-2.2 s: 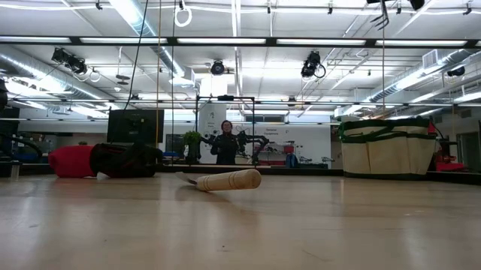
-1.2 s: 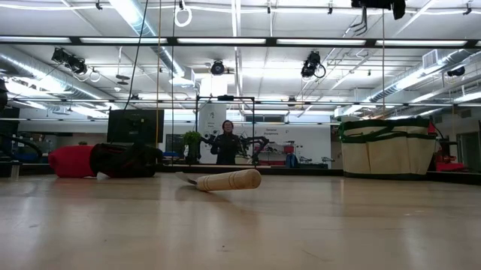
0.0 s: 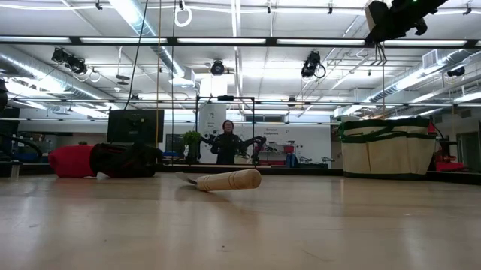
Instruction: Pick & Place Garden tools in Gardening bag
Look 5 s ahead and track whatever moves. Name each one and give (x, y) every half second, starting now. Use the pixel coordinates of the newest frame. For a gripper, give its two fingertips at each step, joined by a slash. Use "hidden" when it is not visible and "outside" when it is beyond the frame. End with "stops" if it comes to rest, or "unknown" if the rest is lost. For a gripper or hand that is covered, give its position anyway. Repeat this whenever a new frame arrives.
hand rake with wooden handle: (374, 37) (376, 43) (382, 42) (392, 39) (392, 53) (385, 76) (385, 90) (385, 91) hidden hidden hidden
robot's right gripper: (366, 41)/(369, 42) (368, 48)/(371, 48) (371, 51)/(374, 52) (383, 42)/(386, 42) (380, 55)/(384, 56) (376, 80)/(380, 80) (375, 95)/(379, 95) (375, 95)/(379, 95) (375, 96)/(380, 96) (373, 100)/(384, 101) (369, 95)/(380, 97)

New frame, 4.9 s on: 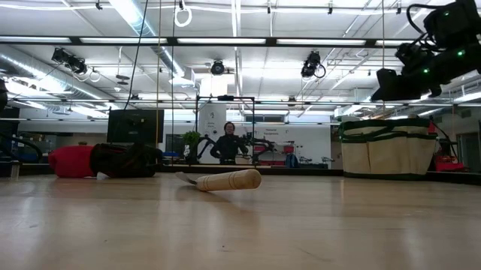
robot's right gripper: (371, 97)/(382, 98) (368, 74)/(378, 75) (372, 54)/(382, 55) (369, 42)/(375, 46) (367, 39)/(370, 41) (367, 37)/(367, 37) (359, 11)/(359, 11) outside outside outside outside

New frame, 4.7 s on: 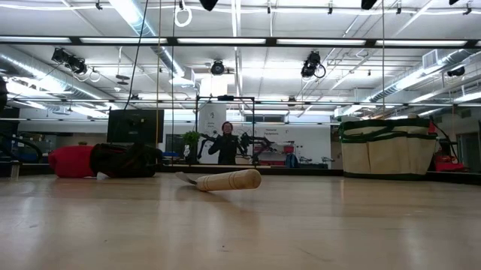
robot's left gripper: outside outside outside (207, 16)/(207, 16) (205, 44)/(205, 44) (201, 96)/(201, 96) (203, 145)/(199, 145) (221, 150)/(196, 152) (228, 154)/(190, 158) (240, 168)/(205, 174) (235, 178)/(200, 185)

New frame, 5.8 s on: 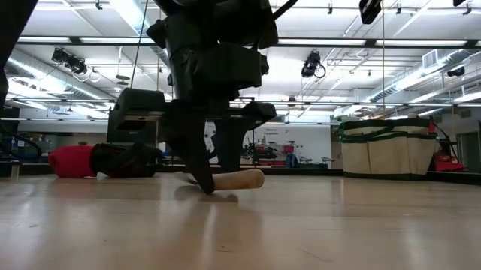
trowel with wooden handle: (222, 181) (215, 183) (212, 167) (210, 136) (207, 102) (204, 68) (219, 44) (249, 23) (263, 9) (265, 5) (265, 2)
robot's left gripper: (231, 184)/(209, 188) (215, 187)/(201, 188) (215, 180)/(201, 182) (214, 133)/(202, 132) (214, 124)/(204, 124) (211, 74)/(203, 72) (223, 50)/(218, 48) (267, 13)/(266, 9) outside outside outside

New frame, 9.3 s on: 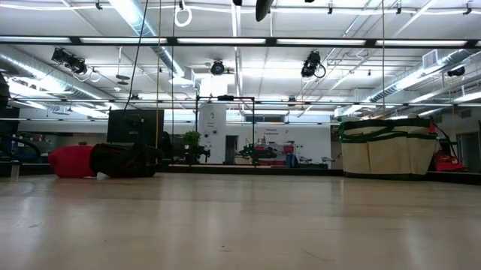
trowel with wooden handle: (265, 2) (267, 1) (270, 1) (274, 1) (282, 2) (314, 6) (330, 15) (350, 43) (360, 51) (372, 60) (380, 66)
robot's right gripper: outside outside outside outside outside outside outside (340, 24)/(342, 26) (349, 35)/(352, 36) (360, 46)/(362, 47) (366, 46)/(369, 47)

